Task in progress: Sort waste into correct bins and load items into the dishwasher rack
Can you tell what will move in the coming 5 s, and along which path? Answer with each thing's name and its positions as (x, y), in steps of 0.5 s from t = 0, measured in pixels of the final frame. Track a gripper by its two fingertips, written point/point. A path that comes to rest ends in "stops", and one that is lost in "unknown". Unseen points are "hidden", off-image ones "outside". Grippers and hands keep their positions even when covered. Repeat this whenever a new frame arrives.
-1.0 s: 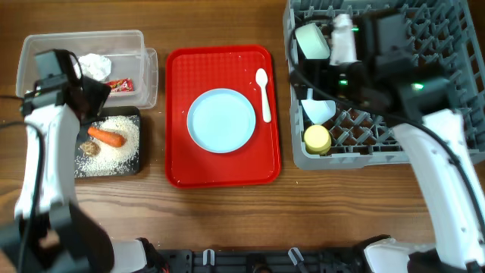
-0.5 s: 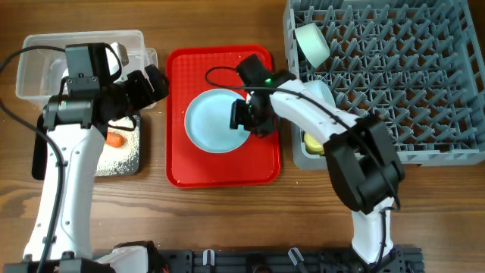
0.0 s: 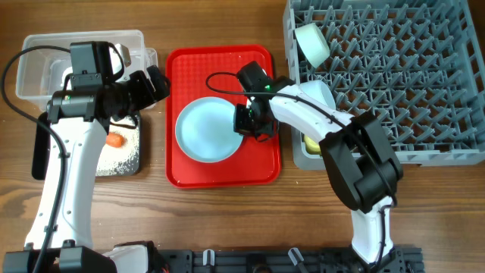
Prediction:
light blue plate: (209, 130) (258, 51) (300, 54) (342, 56) (359, 58) stops
white plastic spoon: hidden (264, 94) (264, 94) (264, 94) (264, 94) (264, 94) (250, 99) (343, 78) (392, 110) (382, 121) hidden
robot's right gripper: (241, 134)/(242, 134) (303, 55)/(303, 56) (410, 40)/(410, 41) (352, 45)/(394, 49) (241, 83)/(269, 80) (247, 95)/(267, 96) (249, 100)/(251, 100) (290, 66)/(293, 66) (392, 115)/(393, 118) (383, 104)/(389, 136) (341, 99)/(374, 108)

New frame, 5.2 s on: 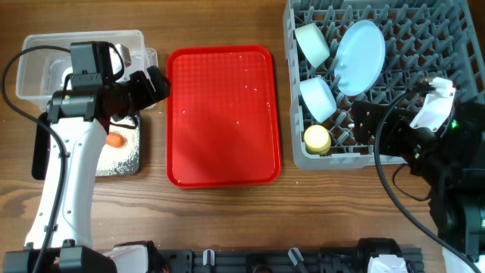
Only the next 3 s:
robot's left gripper: (136, 98)/(169, 82) (136, 98)/(169, 82) (136, 98)/(169, 82) (136, 98)/(169, 82) (133, 85)/(168, 72) (139, 132)/(176, 137) (138, 143)/(175, 146)
robot's right gripper: (355, 103)/(395, 110) (328, 119)/(369, 93) (319, 152)/(360, 131) (323, 150)/(364, 134) stops

